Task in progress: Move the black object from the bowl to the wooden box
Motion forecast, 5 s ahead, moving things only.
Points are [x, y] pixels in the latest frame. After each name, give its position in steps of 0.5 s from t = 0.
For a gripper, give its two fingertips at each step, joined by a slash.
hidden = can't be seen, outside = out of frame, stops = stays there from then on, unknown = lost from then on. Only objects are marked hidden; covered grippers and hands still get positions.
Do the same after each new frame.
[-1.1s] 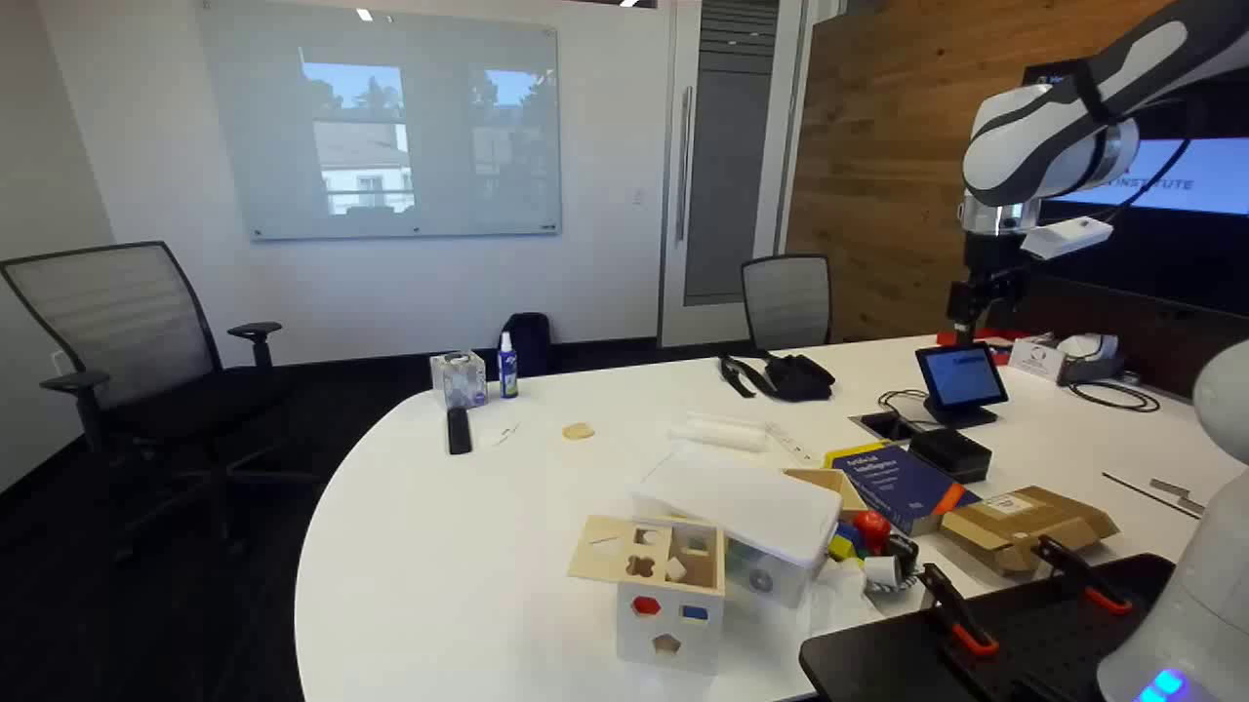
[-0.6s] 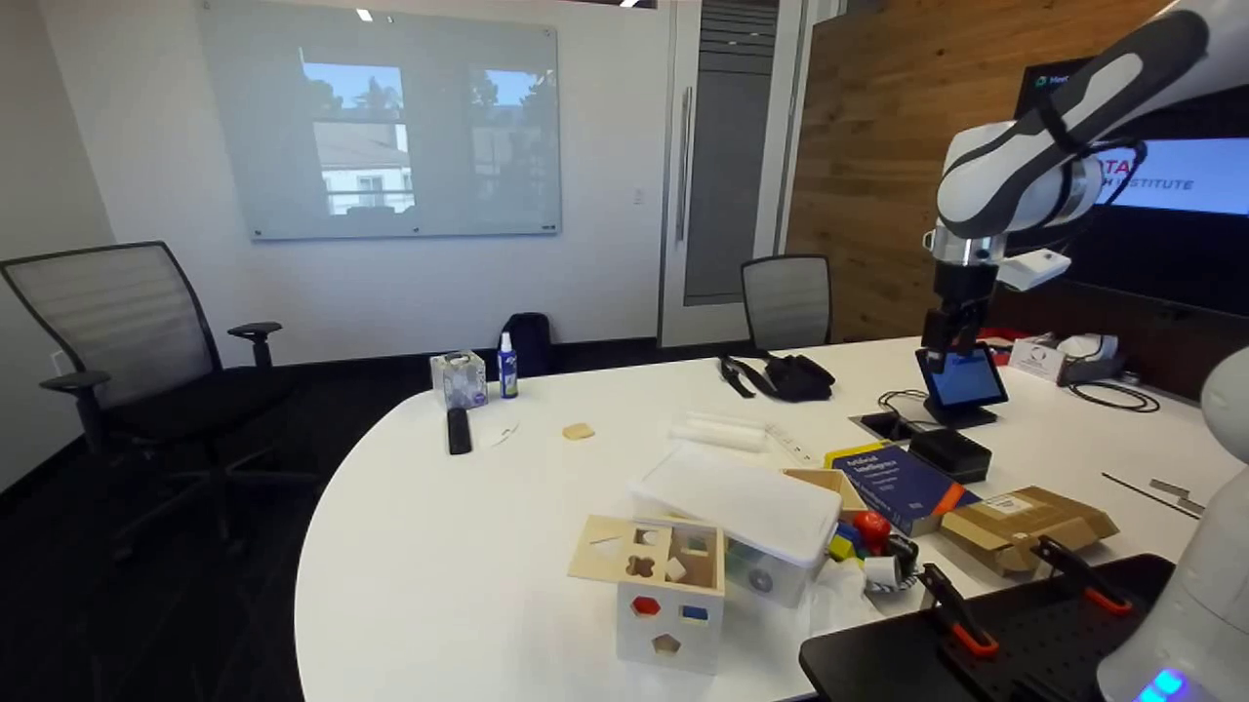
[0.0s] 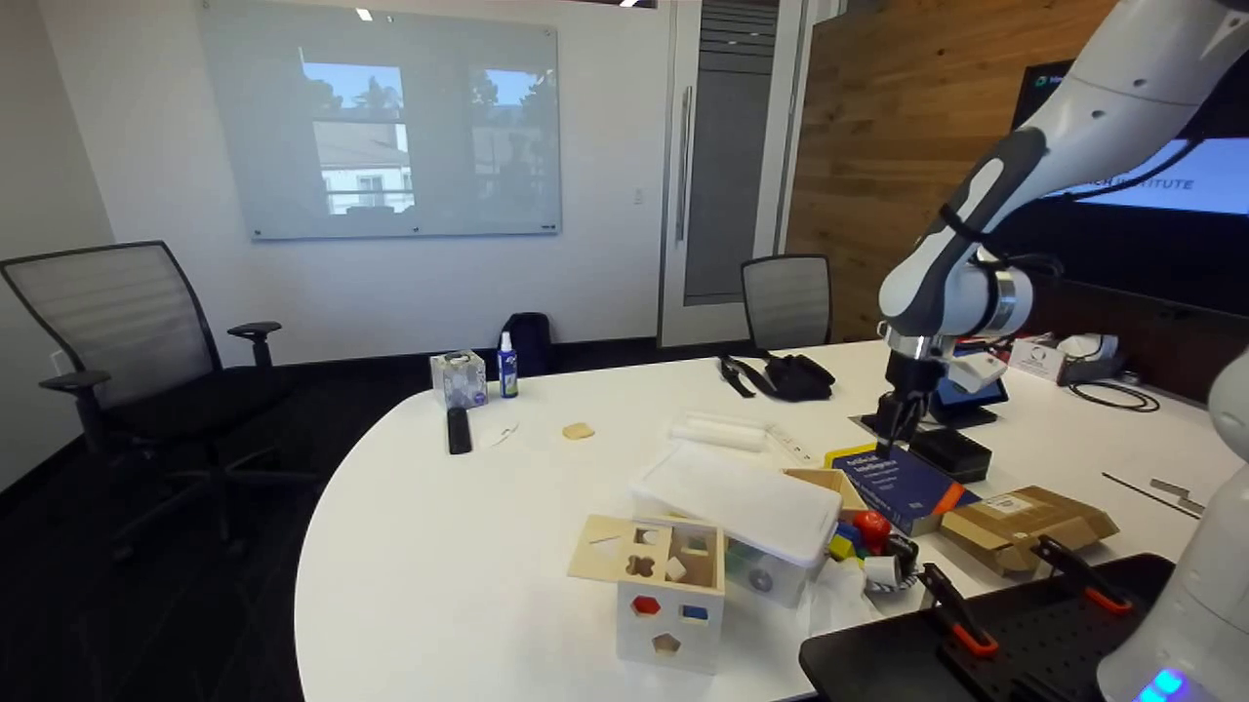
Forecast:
small black object: [904, 556] [904, 556] [904, 556] [904, 556] [904, 557] [900, 553] [893, 542] [884, 494] [854, 462] [831, 476] [824, 486]
gripper: [903, 442]/[883, 457] [904, 497]/[885, 510] [920, 524]/[900, 537] [910, 538]/[891, 552] [906, 542]/[890, 554] [903, 549]/[895, 554] [895, 541]/[889, 545] [888, 491]/[882, 496] [858, 451]/[852, 456] [835, 469]/[827, 474] [835, 472]/[817, 479]

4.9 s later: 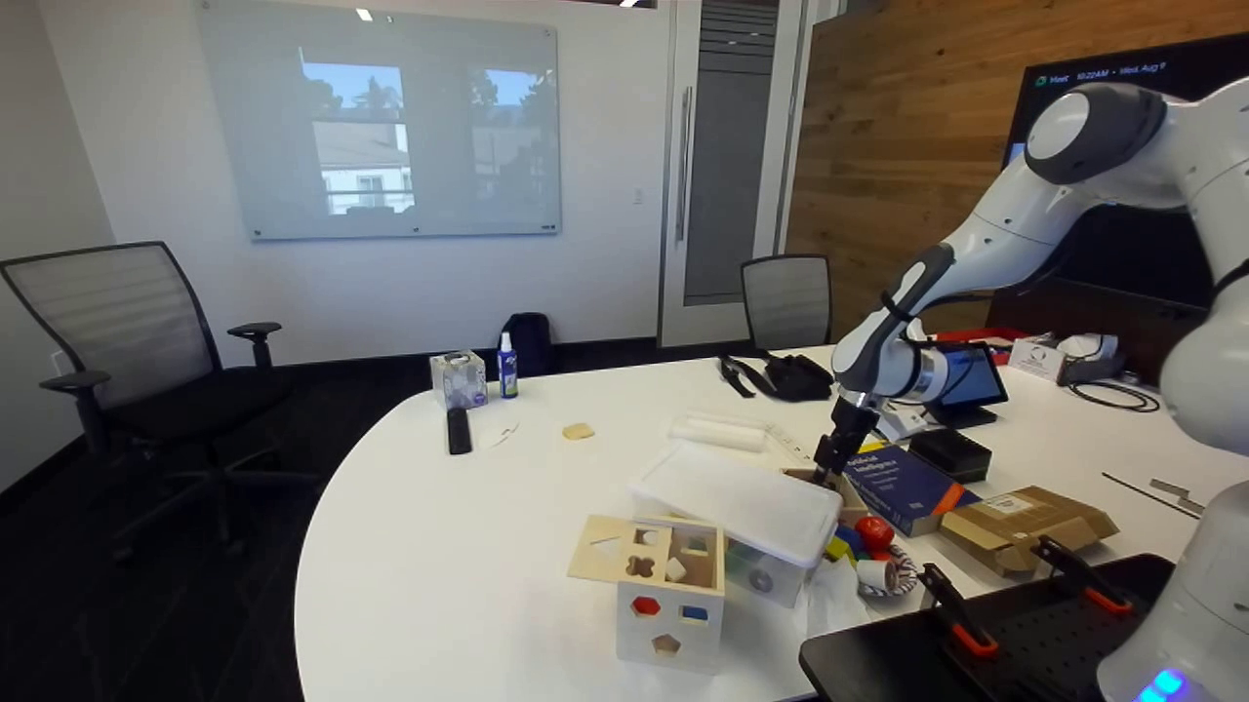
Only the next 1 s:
gripper: [835, 473]/[819, 480] [848, 469]/[828, 477] [863, 440]/[845, 455]

